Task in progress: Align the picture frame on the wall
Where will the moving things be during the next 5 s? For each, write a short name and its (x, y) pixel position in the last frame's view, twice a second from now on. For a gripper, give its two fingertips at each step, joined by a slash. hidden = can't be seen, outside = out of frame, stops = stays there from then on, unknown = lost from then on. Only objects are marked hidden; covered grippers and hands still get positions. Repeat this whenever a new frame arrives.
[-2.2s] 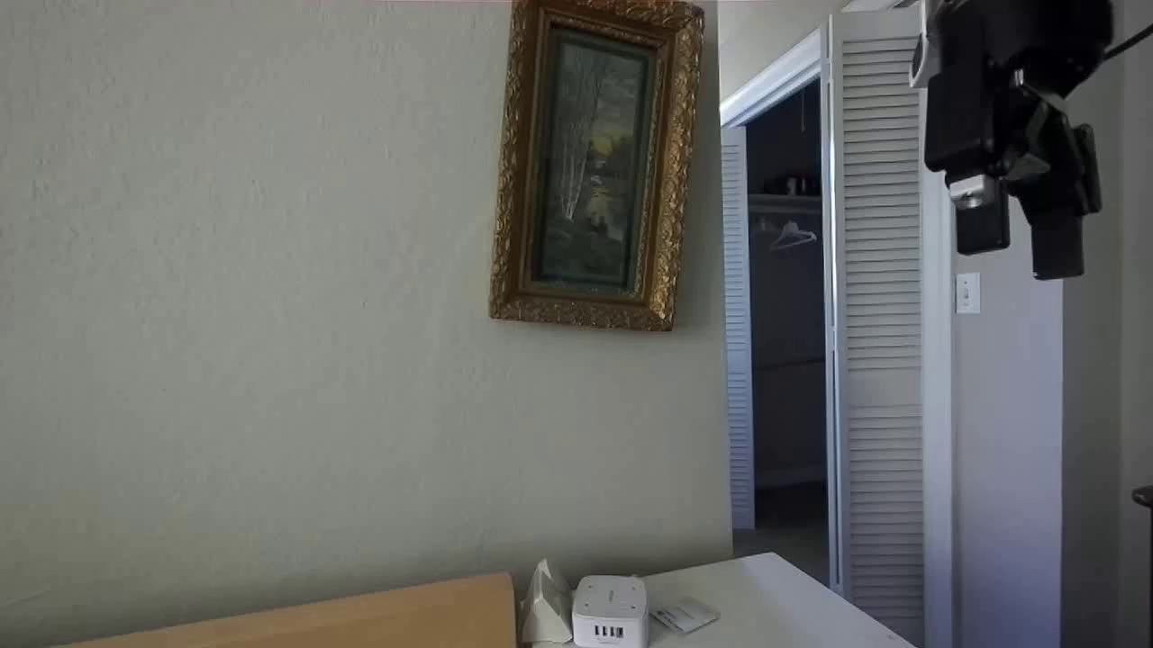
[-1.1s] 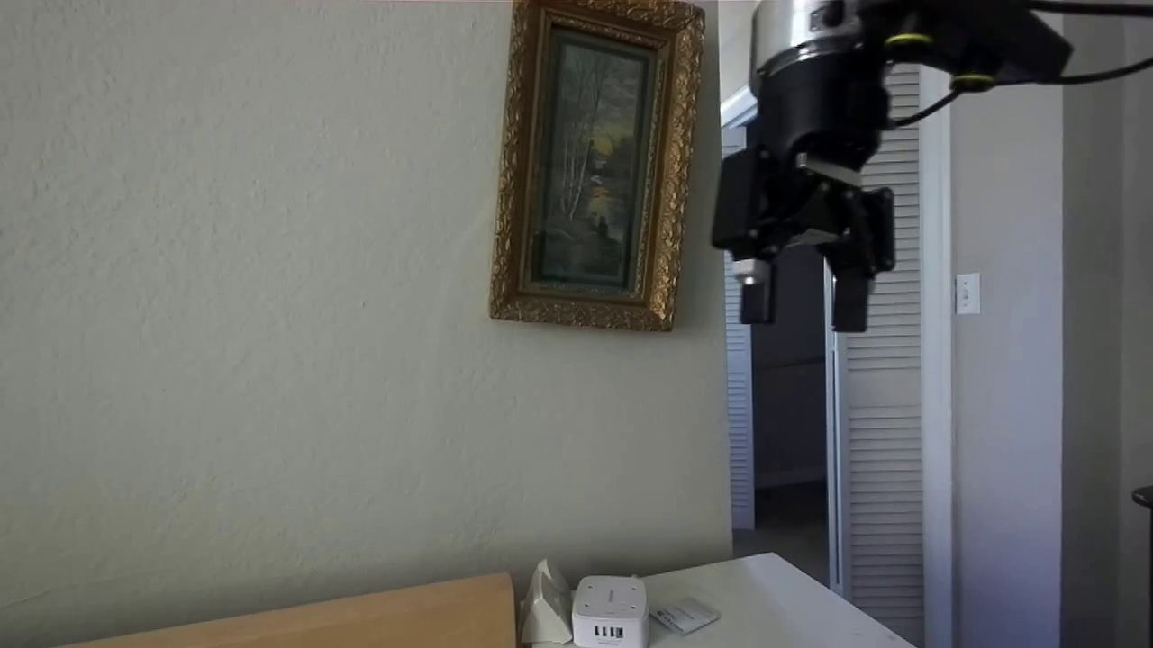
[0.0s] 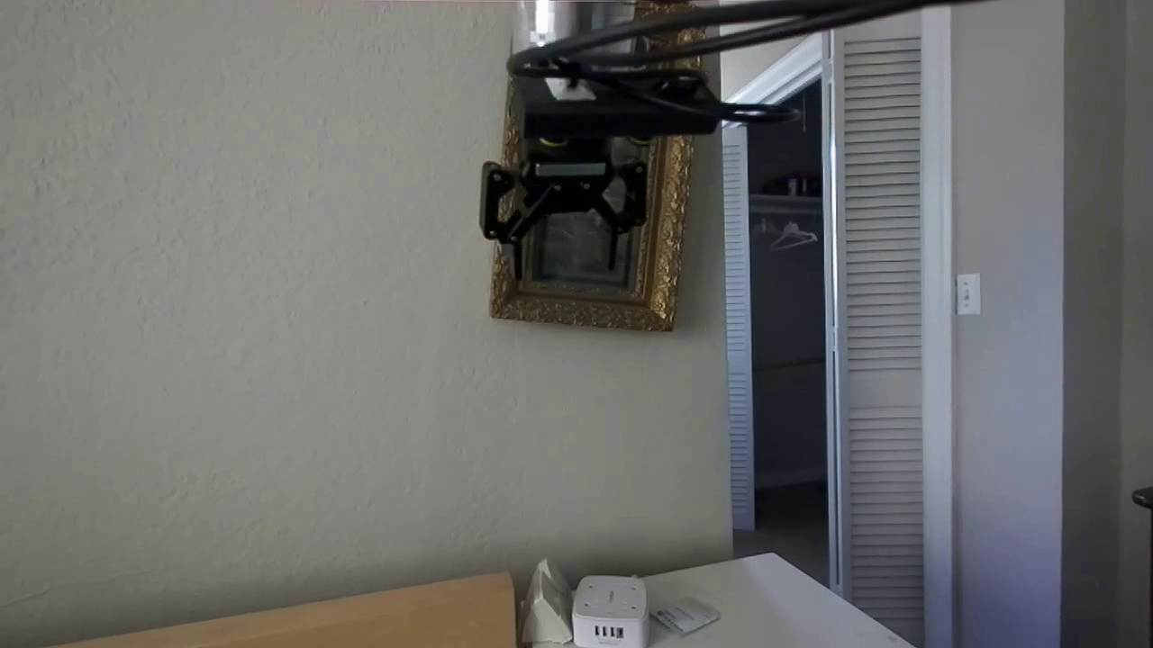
gripper: (602, 264)/(519, 273) (560, 260)/(487, 271) (547, 245)/(478, 257) (548, 243)/(484, 254) (542, 245)/(478, 255) (542, 245)/(478, 255) (535, 238)/(471, 246) (547, 237)/(486, 241) (544, 247)/(484, 243) (544, 253)/(486, 247) (546, 256)/(489, 248)

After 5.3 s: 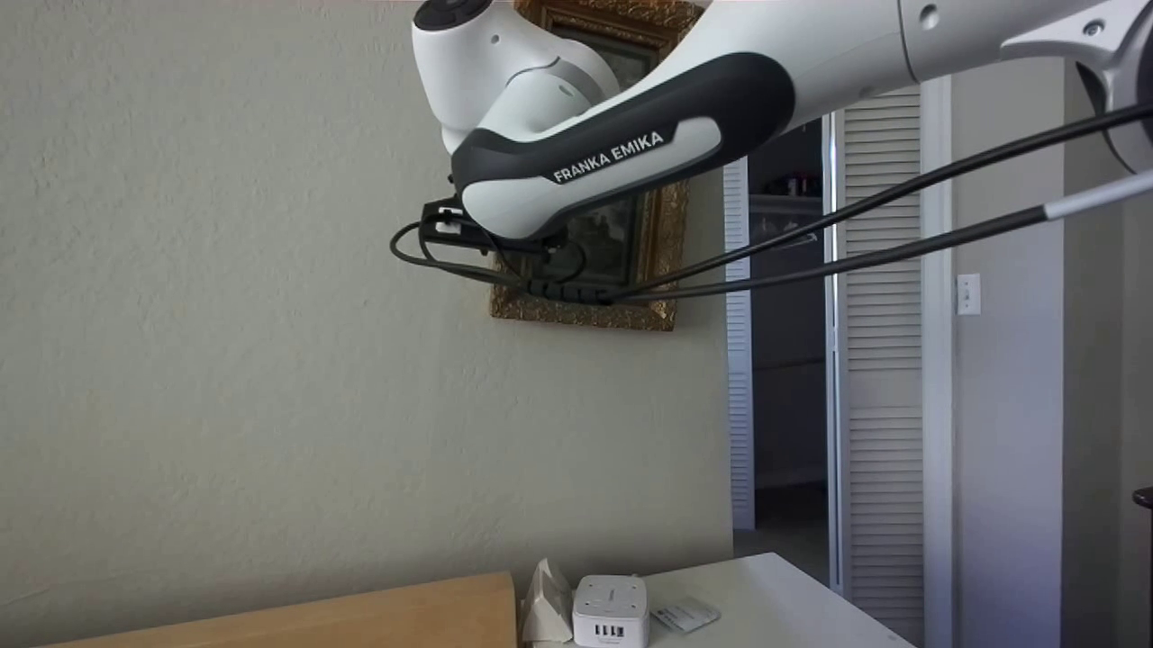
gripper: (547, 256)/(489, 248) (552, 252)/(497, 243) (555, 253)/(500, 244) (561, 253)/(506, 244) (566, 254)/(511, 246) (571, 255)/(517, 248) (566, 250)/(511, 244) (556, 238)/(498, 239) (559, 175)/(496, 184) (599, 82)/(531, 97) (644, 28)/(573, 44)

